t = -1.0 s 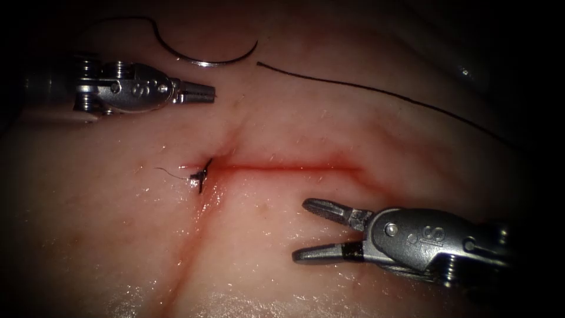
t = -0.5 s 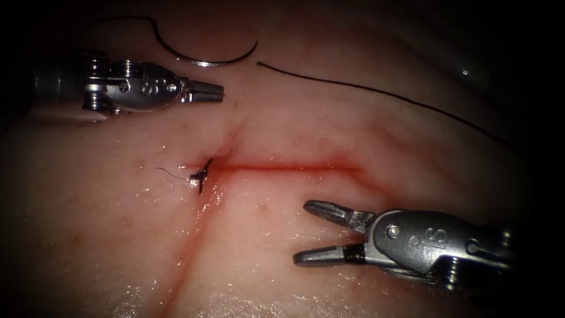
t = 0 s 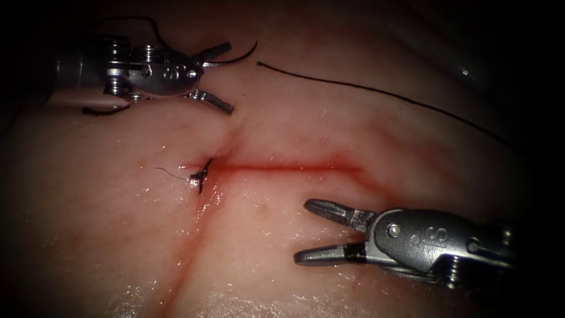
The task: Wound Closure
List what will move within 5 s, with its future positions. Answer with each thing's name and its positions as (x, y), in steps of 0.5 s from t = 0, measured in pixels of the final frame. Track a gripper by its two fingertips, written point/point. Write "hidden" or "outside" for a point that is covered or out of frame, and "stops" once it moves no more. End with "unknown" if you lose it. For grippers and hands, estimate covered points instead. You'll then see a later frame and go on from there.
curved suture needle: (206, 55) (206, 55) (206, 55) (206, 55) (205, 54) (204, 53) (202, 57) (200, 62) (198, 66) (187, 101) (185, 142)
black suture thread: (97, 24) (97, 24) (97, 24) (97, 24) (95, 24) (93, 24) (93, 21) (93, 17) (93, 13) (100, 11) (112, 16)
left gripper: (230, 45)/(232, 111) (228, 42)/(232, 104) (226, 39)/(231, 96) (225, 38)/(230, 88) (224, 44)/(229, 80) (223, 50)/(228, 71) (226, 62)/(228, 80) (228, 76)/(228, 93) (231, 89)/(228, 106) (221, 133)/(214, 149) (221, 178)/(212, 195)
right gripper: (305, 205)/(295, 258) (309, 209)/(298, 262) (312, 213)/(302, 267) (314, 217)/(304, 271) (313, 220)/(304, 275) (313, 224)/(303, 278) (315, 219)/(305, 273) (317, 211)/(307, 265) (320, 204)/(310, 257) (326, 186)/(316, 237) (335, 161)/(324, 210)

